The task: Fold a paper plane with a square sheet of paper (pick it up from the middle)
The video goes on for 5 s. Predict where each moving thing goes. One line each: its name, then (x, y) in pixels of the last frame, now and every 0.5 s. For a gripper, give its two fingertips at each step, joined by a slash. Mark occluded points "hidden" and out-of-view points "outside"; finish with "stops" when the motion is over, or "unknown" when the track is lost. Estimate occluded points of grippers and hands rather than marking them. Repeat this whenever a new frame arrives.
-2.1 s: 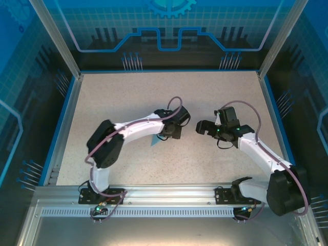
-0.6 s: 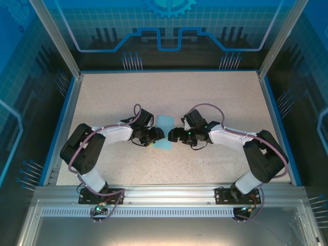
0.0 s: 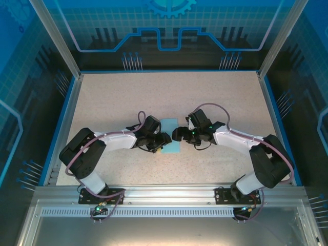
robot's left gripper: (162, 147)/(169, 143) (163, 138)/(168, 136) (161, 139)/(166, 136) (160, 139)/(167, 135) (160, 139)/(166, 135) (160, 139)/(166, 135) (161, 139)/(166, 135) (160, 139)/(165, 136) (160, 139)/(165, 136) (159, 139)/(165, 135) (162, 137)/(165, 135)
robot's right gripper: (174, 138)/(186, 141) (176, 139)/(186, 142) (175, 142)/(185, 145) (172, 146)/(182, 149) (170, 147)/(180, 150) (168, 146)/(178, 148) (165, 139)/(174, 141) (164, 139)/(172, 140) (172, 145)/(175, 146) (180, 147)/(180, 147) (182, 148)/(183, 148)

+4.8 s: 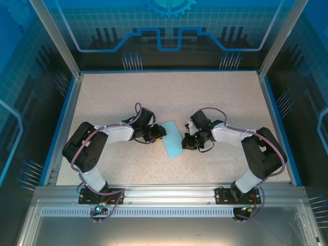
robot's right gripper: (183, 148)/(183, 148) (182, 146)/(184, 146) (181, 144)/(181, 144) (173, 141)/(173, 141) (170, 141)/(170, 141) stops

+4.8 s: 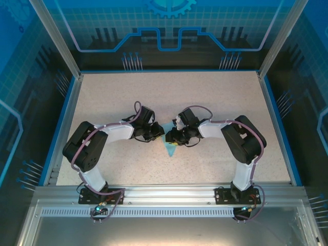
robot's left gripper: (161, 135)/(163, 134) (166, 138)/(167, 138) (166, 142)/(166, 141) stops
robot's right gripper: (166, 142)/(169, 143) (169, 142)/(169, 143) (169, 142)/(169, 143) (168, 142)/(169, 142) (169, 151)/(170, 151) (170, 153)/(171, 153) (169, 156)/(170, 156) (169, 157)/(170, 157) (172, 147)/(173, 147) stops

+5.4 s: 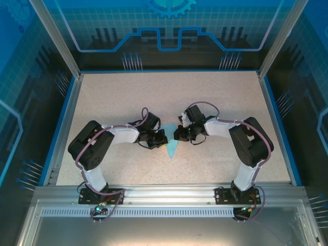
robot's left gripper: (166, 144)/(167, 144) (166, 144)/(167, 144) (166, 144)/(167, 144) (166, 144)/(167, 144) (171, 144)/(174, 143) (178, 153)/(180, 152) (179, 156)/(180, 155) stops
robot's right gripper: (174, 139)/(175, 139) (178, 136)/(179, 136) (173, 136)/(174, 136) (174, 141)/(175, 141) (180, 141)/(180, 141) (182, 140)/(183, 141) (182, 140)/(183, 141) (180, 141)/(180, 141) (181, 147)/(181, 147) (182, 145)/(182, 145) (187, 137)/(187, 137)

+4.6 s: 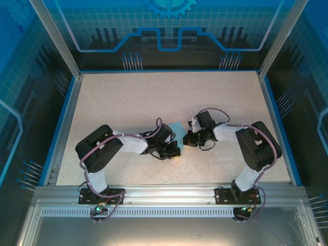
light blue folded paper: (176, 137) (176, 137) (176, 139) (176, 140) (176, 140) (176, 139) (176, 139) (179, 130) (184, 122) (181, 130) (180, 133)
robot's left gripper: (179, 156)/(180, 156) (179, 156)/(180, 156) (172, 158)/(176, 156) (171, 149)/(177, 147) (171, 146)/(174, 145) (169, 147)/(171, 146) (169, 147)/(171, 146) (163, 141)/(171, 139) (151, 133)/(166, 131) (150, 137)/(166, 139) (164, 137)/(174, 142)
robot's right gripper: (183, 143)/(183, 143) (189, 132)/(189, 132) (188, 126)/(192, 127) (185, 136)/(190, 138) (184, 136)/(189, 138) (181, 141)/(186, 142) (179, 142)/(182, 143) (182, 134)/(182, 134) (182, 122)/(182, 122) (181, 131)/(181, 131) (181, 136)/(181, 136)

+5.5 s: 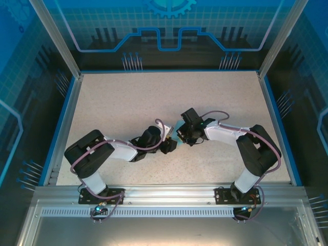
light blue folded paper: (179, 134) (179, 135) (178, 136) (178, 137) (178, 137) (177, 137) (180, 136) (187, 134) (188, 135) (187, 137) (186, 138)
robot's left gripper: (171, 139)/(176, 142) (174, 141)/(177, 143) (174, 142)/(175, 143) (171, 145)/(172, 146) (170, 145)/(172, 146) (170, 145)/(172, 146) (170, 142)/(175, 146) (177, 136)/(183, 142) (182, 135)/(186, 139) (183, 137)/(184, 138) (182, 139)/(183, 139)
robot's right gripper: (180, 138)/(180, 138) (180, 138)/(180, 138) (179, 130)/(186, 138) (180, 134)/(186, 139) (179, 134)/(184, 140) (180, 135)/(183, 140) (185, 135)/(186, 135) (193, 132)/(193, 132) (193, 133)/(193, 133) (190, 130)/(194, 138) (187, 127)/(196, 133)

